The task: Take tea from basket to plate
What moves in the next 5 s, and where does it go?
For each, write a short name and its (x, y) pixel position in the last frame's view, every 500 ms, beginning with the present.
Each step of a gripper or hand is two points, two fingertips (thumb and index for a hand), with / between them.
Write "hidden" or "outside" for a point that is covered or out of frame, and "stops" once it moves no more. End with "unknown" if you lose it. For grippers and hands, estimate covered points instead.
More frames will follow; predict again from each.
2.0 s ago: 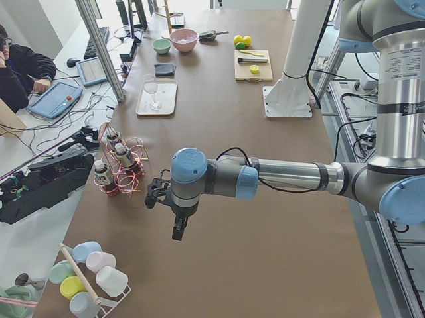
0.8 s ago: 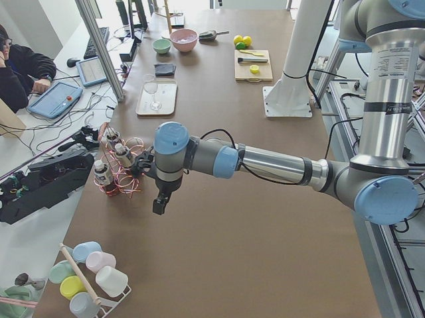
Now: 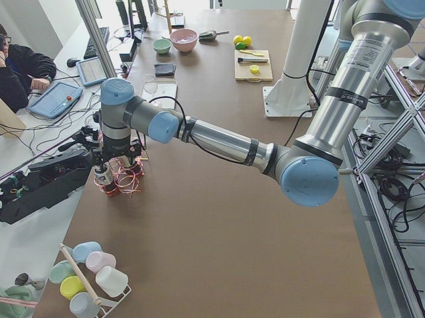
copper wire basket: (122, 164) (122, 164) (122, 164) (122, 164) (122, 164) (122, 164) (122, 164) (122, 161) (125, 149) (131, 140) (150, 139)
tea bottle with white cap: (116, 144) (116, 144) (116, 144) (116, 144) (116, 144) (116, 144) (116, 144) (117, 140) (118, 130) (123, 121) (139, 122)
tea bottle with white cap: (106, 178) (106, 178) (106, 178) (106, 178) (106, 178) (106, 178) (106, 178) (107, 175) (107, 164) (112, 155) (133, 156)
tea bottle with white cap: (127, 160) (127, 160) (127, 160) (127, 160) (127, 160) (127, 160) (127, 160) (129, 157) (132, 146) (139, 137) (158, 136)
robot's left gripper: (103, 170)/(129, 164) (86, 139)/(113, 140) (89, 129)/(114, 130) (94, 127)/(118, 128) (94, 129)/(118, 131) (93, 133)/(116, 134) (94, 133)/(113, 134) (100, 133)/(106, 134) (94, 121)/(100, 122) (107, 102)/(114, 103) (133, 92)/(139, 93)

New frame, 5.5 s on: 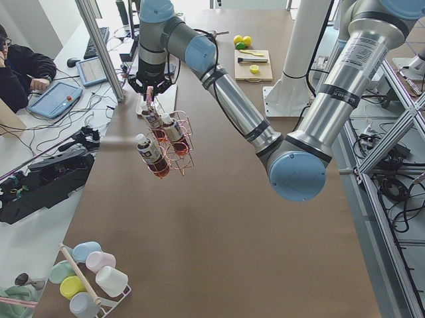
copper wire basket: (168, 137) (182, 117) (195, 97) (209, 82) (206, 81) (210, 83) (214, 85) (217, 87) (218, 88) (212, 90) (211, 90)
tea bottle with white cap: (154, 123) (170, 103) (185, 83) (199, 69) (196, 68) (200, 70) (203, 72) (207, 74) (207, 75) (201, 75) (199, 76)
tea bottle with white cap: (153, 156) (169, 133) (185, 109) (199, 95) (197, 92) (200, 94) (204, 95) (208, 96) (210, 98) (204, 98) (203, 99)
tea bottle with white cap: (175, 134) (189, 114) (203, 93) (214, 79) (212, 79) (215, 80) (219, 82) (223, 83) (224, 84) (218, 85) (216, 86)
human hand on the right: (33, 82)/(31, 87) (33, 82)/(31, 87) (33, 82)/(31, 87) (33, 82)/(31, 87) (33, 82)/(31, 87) (31, 81)/(29, 86) (22, 76)/(20, 81) (13, 71)/(11, 77) (7, 67)/(4, 73) outside outside
human hand on the left: (2, 58)/(1, 52) (2, 58)/(1, 52) (2, 58)/(1, 52) (2, 58)/(1, 52) (2, 58)/(1, 52) (2, 59)/(2, 53) (3, 61)/(5, 59) (4, 63)/(8, 66) (5, 66)/(10, 71) stops
robot's left gripper: (145, 100)/(151, 100) (167, 84)/(173, 84) (185, 63)/(189, 63) (197, 51)/(201, 51) (201, 50)/(206, 49) (205, 54)/(209, 54) (208, 56)/(213, 56) stops
robot's right gripper: (218, 4)/outside (218, 4)/outside (218, 4)/outside (218, 4)/outside (219, 4)/outside (219, 4)/outside (219, 4)/outside (219, 4)/outside (214, 2)/outside (206, 10)/(209, 4) (205, 17)/(209, 11)

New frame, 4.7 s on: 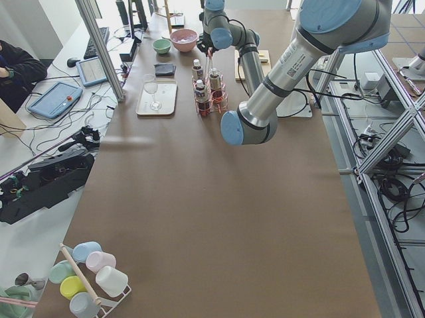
tea bottle with white cap: (199, 76) (199, 76) (200, 76) (200, 76) (200, 76) (200, 76) (199, 74) (195, 68) (187, 60) (175, 63) (162, 67)
robot's right gripper: (204, 12)/(208, 5) (206, 22)/(210, 15) (207, 35)/(213, 28) (198, 51)/(206, 45) (191, 62)/(201, 56) (196, 67)/(203, 62) (195, 64)/(198, 62) (191, 56)/(195, 54) (183, 39)/(187, 38) (167, 40)/(171, 38) (158, 52)/(161, 49)

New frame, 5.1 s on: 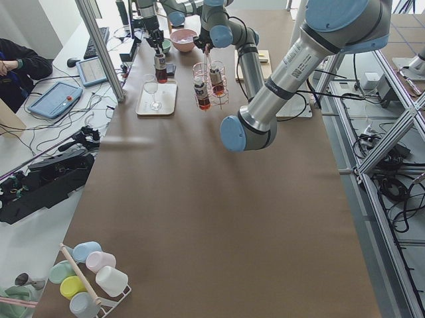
copper wire basket: (211, 81) (197, 91) (180, 112) (162, 133) (147, 145) (133, 155) (119, 164) (120, 167) stops
tea bottle with white cap: (202, 93) (189, 105) (169, 126) (149, 149) (133, 162) (118, 172) (102, 182) (102, 185) (105, 185) (106, 182) (106, 181)
tea bottle with white cap: (216, 79) (204, 89) (187, 109) (170, 130) (155, 142) (141, 152) (127, 162) (127, 164) stops
human hand on the right: (4, 62)/(1, 68) (4, 63)/(1, 69) (4, 63)/(1, 69) (4, 63)/(1, 69) (4, 62)/(1, 67) (3, 60)/(1, 65) (3, 59)/(0, 63) (3, 55)/(0, 58) (4, 53)/(0, 54) stops
robot's left gripper: (203, 53)/(208, 53) (190, 59)/(195, 59) (169, 78)/(174, 77) (146, 98)/(152, 98) (127, 114)/(133, 115) (99, 127)/(105, 128) (89, 135)/(96, 136) (91, 138)/(98, 139) (96, 140)/(102, 141) (97, 139)/(104, 140) (90, 137)/(112, 141)
robot's right gripper: (158, 53)/(161, 50) (157, 60)/(160, 57) (158, 62)/(160, 59) (158, 59)/(164, 52) (179, 51)/(182, 44) (205, 36)/(205, 29) (215, 17)/(212, 10) (219, 3)/outside outside stops

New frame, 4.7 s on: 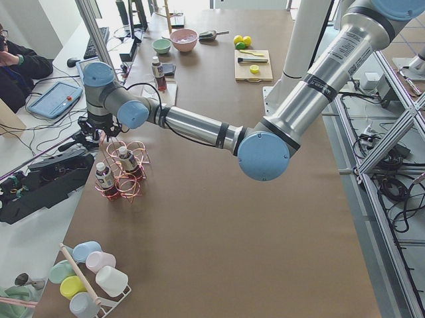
human hand on the right: (5, 52)/(0, 54) (5, 53)/(0, 54) (5, 53)/(0, 54) (13, 54)/(11, 56) (40, 56)/(42, 61) (61, 54)/(68, 55) (66, 53)/(74, 52) (59, 54)/(64, 53) (40, 57)/(42, 59) (20, 61)/(20, 64) (9, 63)/(7, 68)
robot's left gripper: (95, 139)/(107, 141) (89, 136)/(113, 141) (87, 131)/(112, 136) (96, 130)/(124, 133) (116, 141)/(139, 130) (140, 146)/(152, 127) (161, 189)/(167, 166) (169, 220)/(173, 197) stops

